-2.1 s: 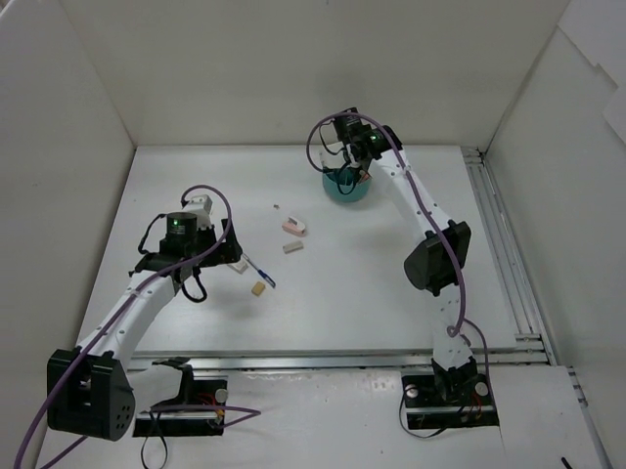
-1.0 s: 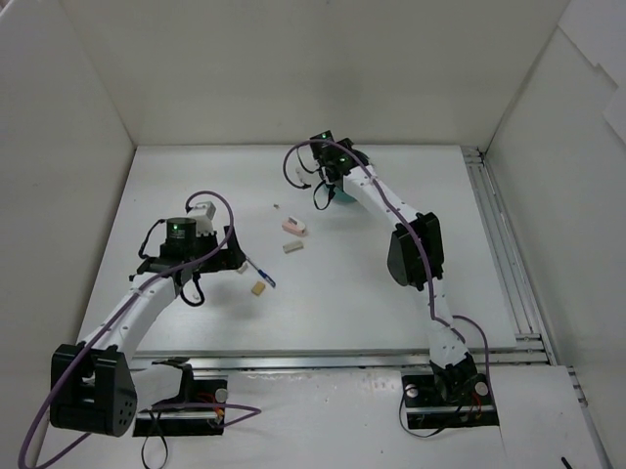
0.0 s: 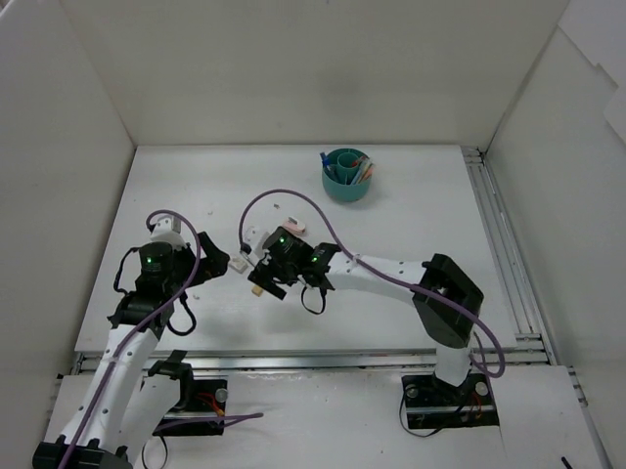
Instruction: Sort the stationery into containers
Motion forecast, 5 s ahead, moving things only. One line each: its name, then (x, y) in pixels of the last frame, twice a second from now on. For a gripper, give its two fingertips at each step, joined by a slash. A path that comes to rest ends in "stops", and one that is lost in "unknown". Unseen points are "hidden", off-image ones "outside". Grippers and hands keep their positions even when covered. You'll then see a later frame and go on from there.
blue pen: (257, 269) hidden hidden hidden hidden hidden (363, 149) hidden (349, 153) stops
robot's left gripper: (197, 265)/(227, 255) (195, 272)/(224, 260) (193, 272)/(223, 261) (193, 272)/(223, 260) (194, 272)/(224, 260) (199, 265)/(229, 255) (203, 264)/(233, 255) (202, 265)/(232, 255) (197, 256)/(227, 248) (197, 266)/(227, 256) (205, 280)/(233, 269)
robot's right gripper: (272, 284)/(289, 255) (266, 293)/(281, 274) (264, 275)/(264, 275) (281, 245)/(282, 244) (363, 139)/(363, 137) (369, 147)/(368, 146) (365, 152)/(364, 151) (358, 158)/(354, 151) (334, 155)/(332, 122) (299, 189)/(331, 175) (282, 243)/(311, 233)

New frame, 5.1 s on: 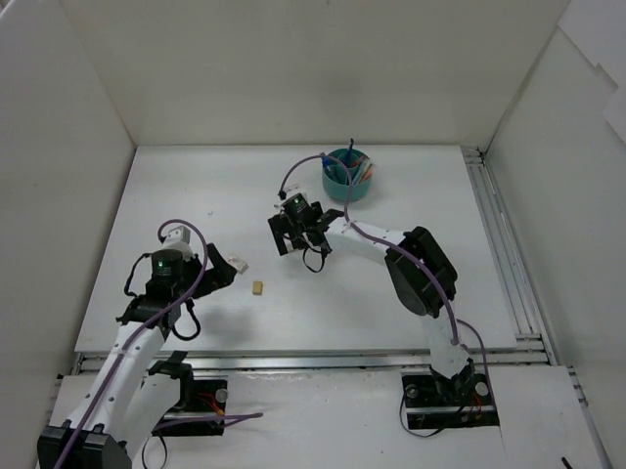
robot's left gripper: (205, 281)/(234, 269) (207, 281)/(235, 270) (206, 280)/(235, 270) (204, 273)/(233, 263) (207, 251)/(237, 243) (209, 249)/(239, 241) (209, 250)/(239, 241) (210, 249)/(239, 241) (235, 274)/(266, 271) (249, 290)/(265, 289) (264, 284)/(267, 285)
robot's right gripper: (282, 247)/(310, 237) (280, 255)/(304, 243) (283, 249)/(294, 244) (296, 201)/(309, 196) (323, 131)/(335, 124) (326, 145)/(337, 139) (324, 149)/(337, 140) (322, 152)/(341, 140) (306, 139)/(337, 120) (345, 184)/(381, 180) (352, 203)/(386, 200)

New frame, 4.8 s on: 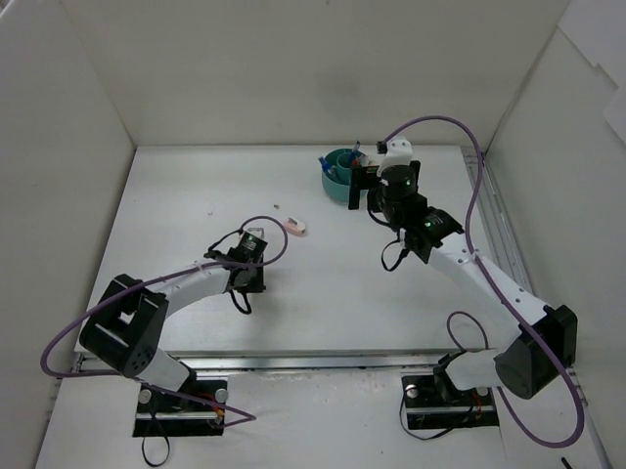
small tan eraser: hidden (289, 267) (294, 270) hidden hidden (341, 140) hidden hidden hidden hidden hidden
robot's left gripper: (258, 288)/(260, 288) (283, 269)/(286, 271) (295, 273)/(297, 275) (295, 272)/(297, 274) (278, 245)/(302, 269) (215, 240)/(249, 243) (196, 246)/(229, 240) (203, 245)/(233, 239) (201, 243)/(232, 237) (197, 238)/(229, 233) (193, 253)/(225, 246)
robot's right gripper: (352, 187)/(388, 185) (333, 227)/(359, 221) (300, 267)/(314, 264) (293, 269)/(295, 269) (300, 252)/(301, 252) (341, 153)/(342, 153) (338, 143)/(339, 142) (332, 142)/(333, 141) (329, 148)/(333, 147) (318, 151)/(333, 142) (288, 197)/(308, 173)

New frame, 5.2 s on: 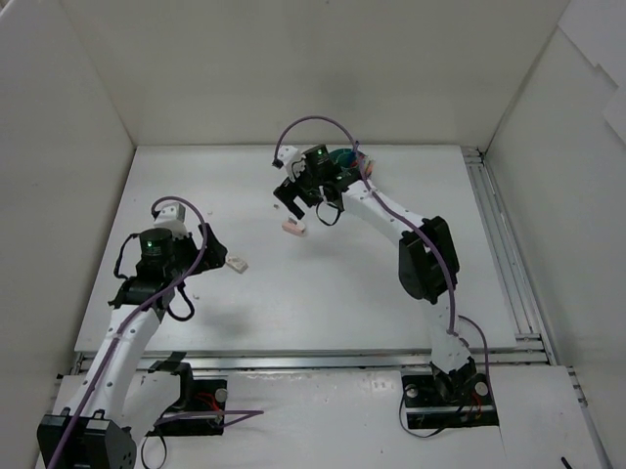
pink mini stapler: (293, 227) (294, 227) (295, 226) (297, 223) (306, 198) hidden (359, 136) hidden hidden hidden hidden
robot's left gripper: (193, 256)/(225, 249) (194, 260)/(225, 252) (193, 261)/(225, 252) (190, 260)/(222, 252) (194, 262)/(225, 254) (200, 252)/(230, 243) (206, 249)/(236, 240) (207, 249)/(236, 240) (207, 249)/(236, 239) (208, 249)/(237, 238) (221, 254)/(249, 239)
robot's right gripper: (288, 209)/(307, 186) (289, 234)/(304, 214) (286, 227)/(295, 217) (289, 227)/(294, 222) (307, 180)/(313, 175) (376, 107)/(384, 106) (356, 136)/(363, 135) (351, 137)/(358, 135) (347, 148)/(360, 145) (347, 135)/(368, 132) (382, 105)/(417, 106)

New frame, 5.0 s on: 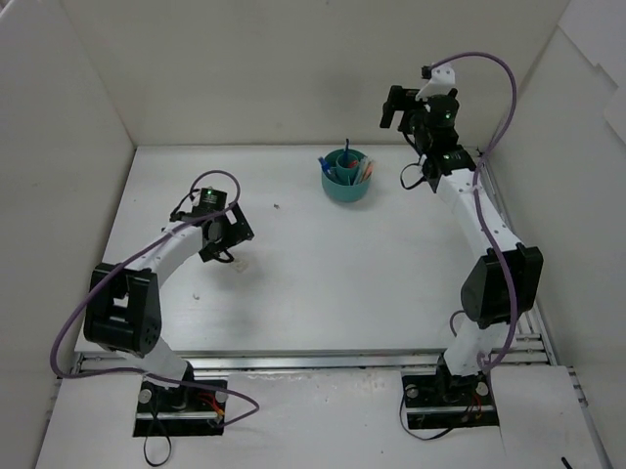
small white staple box: (237, 264) (237, 264) (239, 261) (269, 232) (284, 231) (291, 229) hidden (335, 188) (369, 123) hidden hidden
robot's left gripper: (221, 254)/(249, 239) (224, 269)/(245, 253) (238, 262)/(243, 258) (265, 227)/(271, 224) (279, 225)/(284, 221) (284, 224)/(289, 220) (284, 224)/(292, 217) (251, 222)/(276, 202) (195, 232)/(223, 212) (182, 234)/(211, 213) (186, 236)/(214, 216)
robot's right gripper: (382, 105)/(417, 106) (378, 145)/(414, 147) (376, 179)/(411, 180) (315, 236)/(341, 222) (282, 240)/(304, 219) (282, 236)/(294, 226) (285, 230)/(288, 227) (329, 197)/(331, 196) (368, 126)/(370, 126) (363, 139)/(365, 138) (355, 147)/(357, 146)

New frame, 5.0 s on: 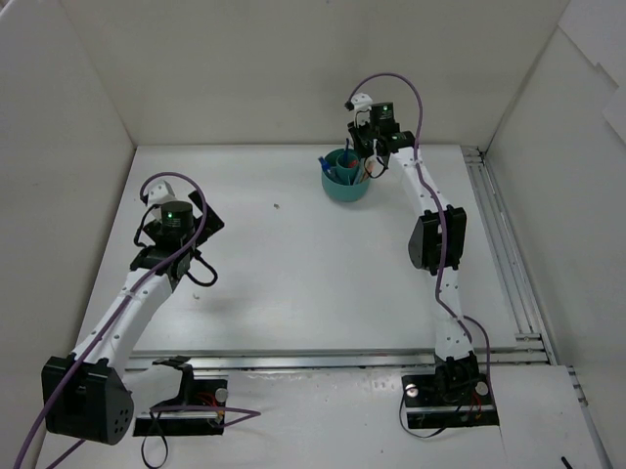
blue pen: (346, 153) (346, 153) (346, 153) (346, 153) (347, 153) (349, 153) (350, 153) (353, 157) (356, 162) hidden hidden
small white staple box: hidden hidden hidden hidden (359, 151) hidden (364, 153) (361, 162) (357, 173) (346, 171) (335, 168)
robot's left gripper: (186, 236)/(214, 216) (185, 236)/(213, 216) (183, 235)/(211, 214) (182, 234)/(210, 214) (185, 237)/(213, 217) (184, 235)/(212, 215) (182, 237)/(210, 217) (181, 238)/(209, 218) (181, 242)/(209, 221) (178, 246)/(205, 226) (175, 248)/(203, 228)
robot's right gripper: (354, 148)/(357, 147) (351, 150)/(359, 146) (352, 149)/(355, 148) (351, 139)/(356, 137) (355, 141)/(356, 141) (359, 147)/(359, 147) (362, 143)/(364, 143) (357, 150)/(359, 150) (362, 165)/(362, 165) (357, 171)/(357, 171) (350, 173)/(354, 172)

